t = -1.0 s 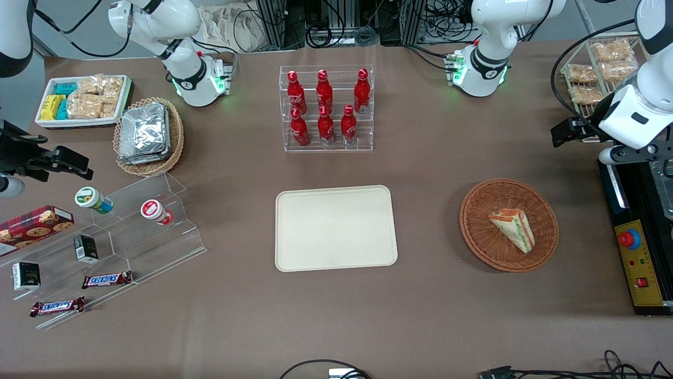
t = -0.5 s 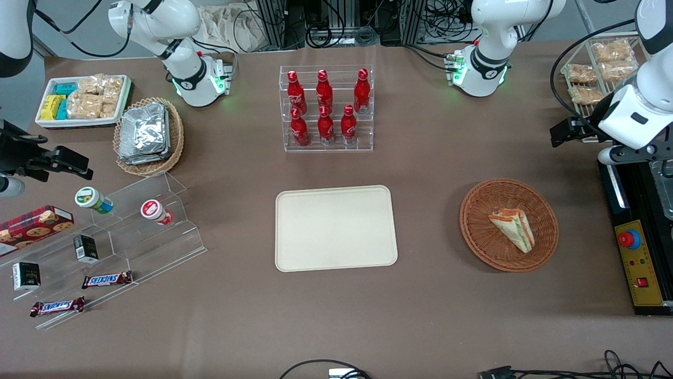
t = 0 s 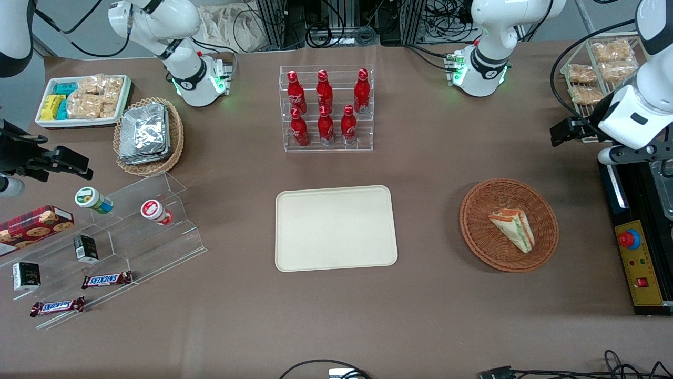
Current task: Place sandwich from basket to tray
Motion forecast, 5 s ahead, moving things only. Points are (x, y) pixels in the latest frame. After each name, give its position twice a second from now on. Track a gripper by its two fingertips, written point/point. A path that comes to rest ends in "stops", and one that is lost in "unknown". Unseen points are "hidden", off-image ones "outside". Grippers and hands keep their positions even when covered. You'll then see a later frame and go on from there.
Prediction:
triangular sandwich: (513, 228) (513, 228) (513, 228) (513, 228) (513, 228) (511, 228) (490, 225) (447, 219) (410, 214) (395, 217) (380, 220)
gripper: (554, 143)/(596, 138) (553, 151)/(592, 142) (531, 190)/(562, 174) (525, 221)/(549, 203) (510, 235)/(531, 217) (506, 235)/(520, 221) (499, 227)/(507, 221) (458, 221)/(464, 219) (403, 216)/(409, 215) (372, 215)/(377, 215) (369, 223)/(389, 222)

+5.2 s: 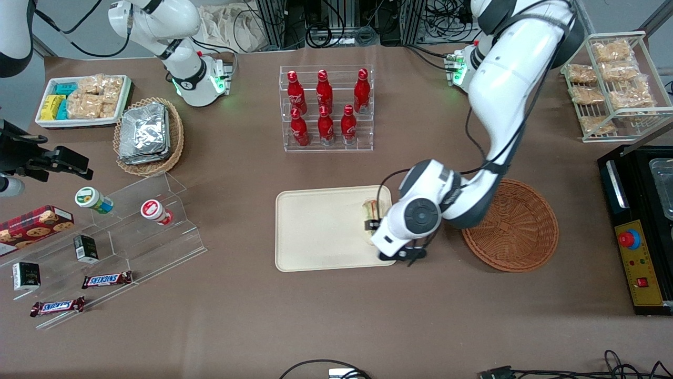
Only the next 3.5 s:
gripper: (375, 228)/(403, 226) (462, 202)/(500, 196) (558, 148)/(604, 146) (550, 145)/(594, 143) (551, 139)/(594, 138) (554, 139)/(597, 138) stops

